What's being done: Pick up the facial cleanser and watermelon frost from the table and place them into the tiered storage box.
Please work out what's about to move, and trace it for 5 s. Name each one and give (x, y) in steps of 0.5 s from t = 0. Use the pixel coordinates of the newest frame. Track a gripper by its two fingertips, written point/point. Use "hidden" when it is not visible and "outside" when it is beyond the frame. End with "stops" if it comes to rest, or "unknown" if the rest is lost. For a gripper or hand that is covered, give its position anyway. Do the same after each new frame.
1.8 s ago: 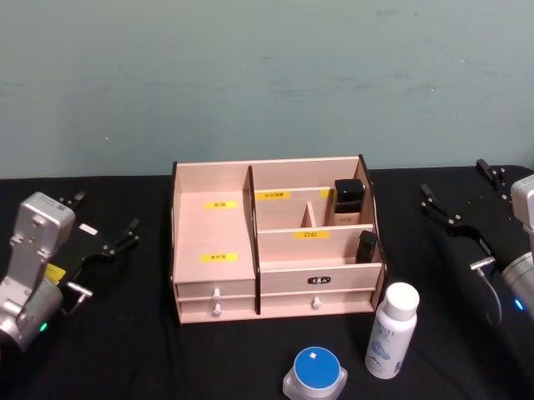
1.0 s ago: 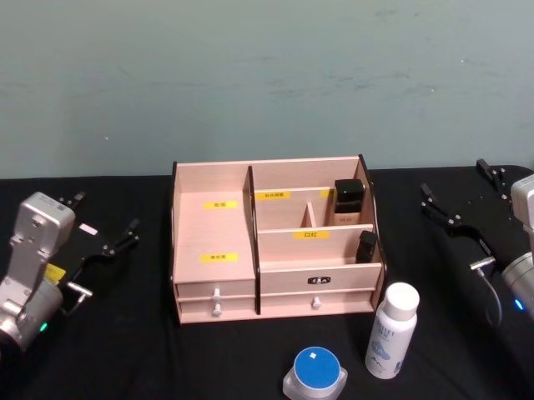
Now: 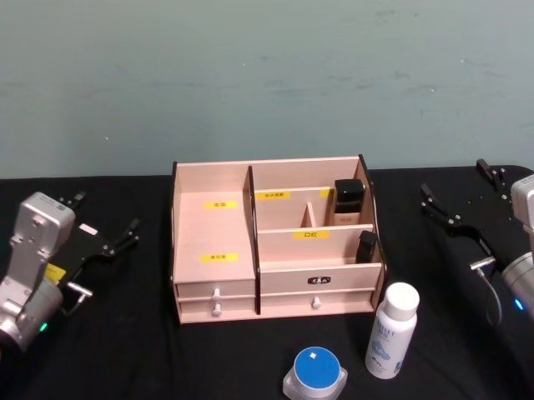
robot's right gripper: (430, 185)/(484, 162) (427, 188)/(481, 164) (430, 210)/(486, 178) (413, 259)/(469, 221) (403, 295)/(457, 254) (404, 315)/(454, 278) (395, 330)/(442, 293) (381, 332)/(426, 298) (372, 333)/(416, 300) (365, 329)/(408, 297) (364, 323)/(407, 293)

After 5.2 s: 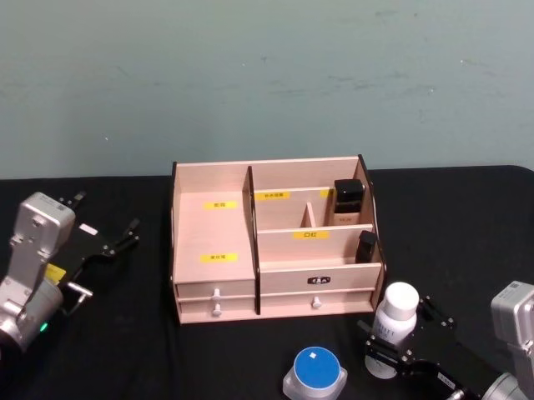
white facial cleanser bottle: (392, 332) (395, 328) (395, 328) (372, 314) (349, 283) (326, 241) (304, 198) (311, 190) (307, 184) (297, 180) (286, 176)
robot's right gripper: (364, 323)/(406, 293) (372, 317)/(398, 298) (372, 316)/(398, 298) (359, 310)/(384, 290) (322, 276)/(346, 252) (290, 224)/(315, 198) (278, 190)/(303, 166) (294, 178)/(319, 157) (273, 179)/(296, 157) (262, 173)/(285, 153) (260, 168)/(283, 149)

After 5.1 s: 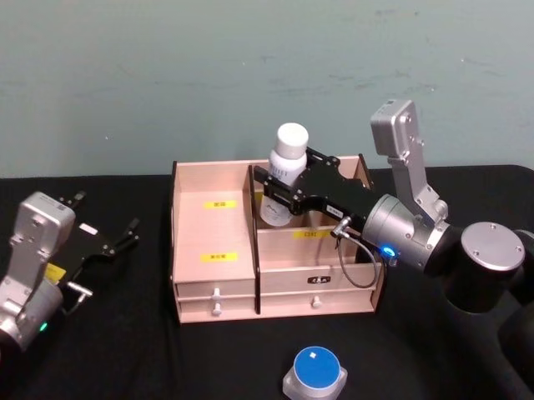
white facial cleanser bottle: (284, 175) (290, 175) (289, 176) (288, 179) (288, 183) (285, 188) (282, 195) (279, 201) stops
robot's right gripper: (261, 167)/(284, 147) (269, 166)/(292, 147) (266, 168)/(289, 149) (265, 169)/(287, 151) (267, 174)/(289, 156) (267, 187)/(288, 169) (266, 195)/(287, 177) (263, 197)/(289, 176) (262, 192)/(297, 162) (271, 175)/(309, 138) (284, 248)/(320, 200)

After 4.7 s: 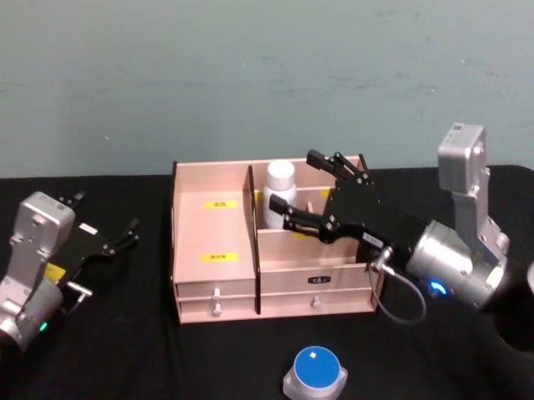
robot's right gripper: (277, 195)/(314, 153) (287, 288)/(322, 236) (299, 339)/(334, 286) (310, 370)/(344, 321) (316, 389)/(350, 342) (321, 382)/(356, 338) (315, 386)/(349, 344) (312, 391)/(345, 350) (310, 394)/(343, 355) (303, 388)/(336, 349) (297, 389)/(329, 350)

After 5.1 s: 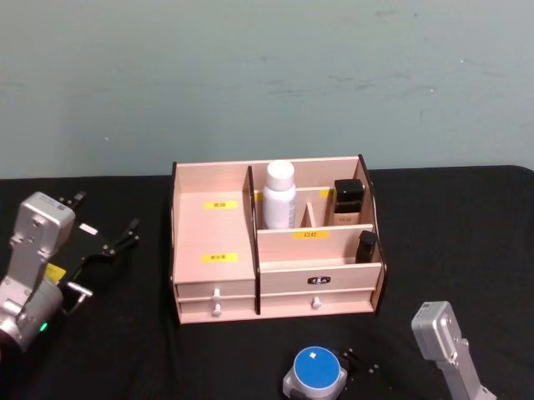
cream jar with blue lid: (315, 378) (315, 378) (314, 379) (299, 361) (285, 342) (268, 315) (249, 281) (229, 248) (223, 243) (220, 246) (217, 249)
robot's right gripper: (296, 390)/(329, 351) (296, 394)/(329, 354) (299, 388)/(325, 356) (296, 380)/(323, 348) (280, 356)/(307, 321) (233, 329)/(259, 291) (198, 289)/(226, 252) (205, 250)/(234, 219) (211, 245)/(240, 216) (201, 251)/(229, 222) (201, 255)/(229, 226)

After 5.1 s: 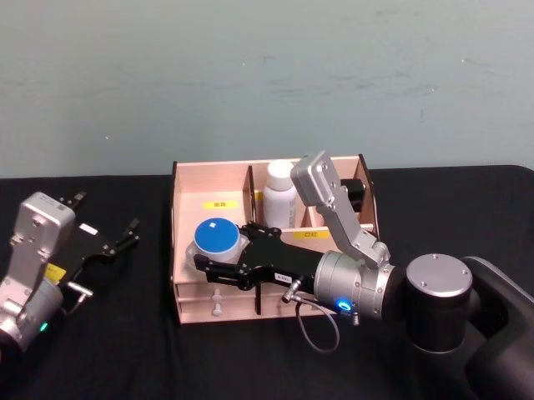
robot's right gripper: (201, 255)/(229, 226) (204, 249)/(231, 221) (200, 247)/(228, 220) (199, 249)/(228, 220) (198, 251)/(232, 217) (200, 225)/(235, 189) (244, 196)/(281, 159) (327, 172)/(368, 138) (374, 165)/(418, 140) (364, 160)/(409, 138) (364, 160)/(409, 138)

